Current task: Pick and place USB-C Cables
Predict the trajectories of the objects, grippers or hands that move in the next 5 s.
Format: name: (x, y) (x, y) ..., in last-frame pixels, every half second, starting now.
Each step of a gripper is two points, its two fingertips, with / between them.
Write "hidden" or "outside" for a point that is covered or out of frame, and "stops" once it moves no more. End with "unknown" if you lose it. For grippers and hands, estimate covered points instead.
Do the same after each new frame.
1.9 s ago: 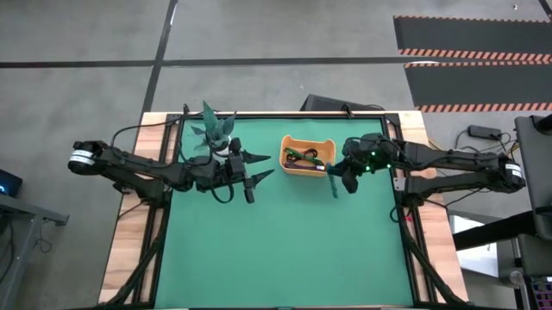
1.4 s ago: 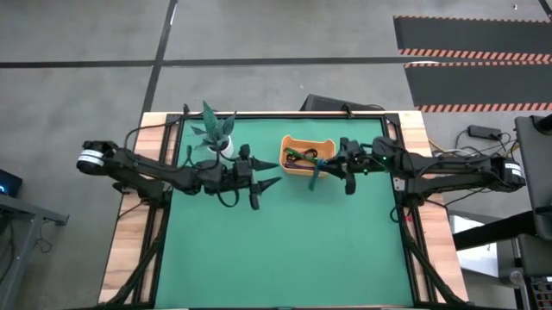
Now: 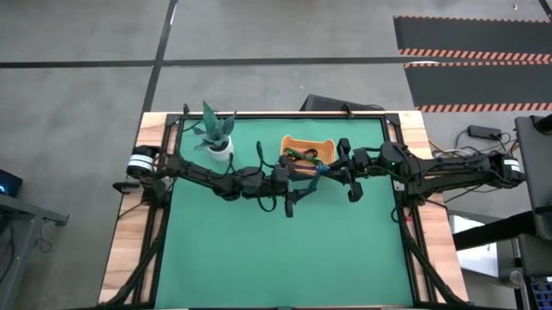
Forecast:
blue marker pen: (317, 176) (317, 176) (317, 175) (317, 175) (317, 175) (313, 174) (303, 171) (302, 167) (304, 160) (314, 158) (312, 154)
robot's left gripper: (314, 177)/(316, 188) (313, 169)/(316, 179) (315, 170)/(317, 181) (320, 172)/(322, 181) (320, 176)/(320, 178) (317, 179)/(317, 180) (305, 172)/(305, 174) (300, 168)/(300, 169) (302, 162)/(302, 163) (312, 160)/(313, 161) (309, 156)/(309, 157)
robot's right gripper: (320, 172)/(320, 171) (320, 173)/(320, 172) (321, 172)/(320, 170) (321, 171)/(320, 170) (321, 172)/(320, 170) (324, 174)/(322, 165) (331, 172)/(329, 163) (346, 182)/(342, 173) (348, 187)/(344, 178) (354, 191)/(350, 182) (360, 194)/(355, 187)

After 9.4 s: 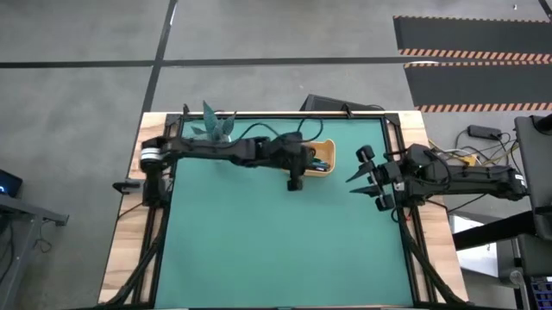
robot's left gripper: (312, 163)/(312, 166) (278, 176)/(278, 179) (238, 170)/(238, 174) (224, 174)/(224, 178) (217, 177)/(217, 180) (218, 177)/(218, 181) (221, 179)/(220, 182) (223, 180)/(223, 184) (225, 182)/(224, 185) stops

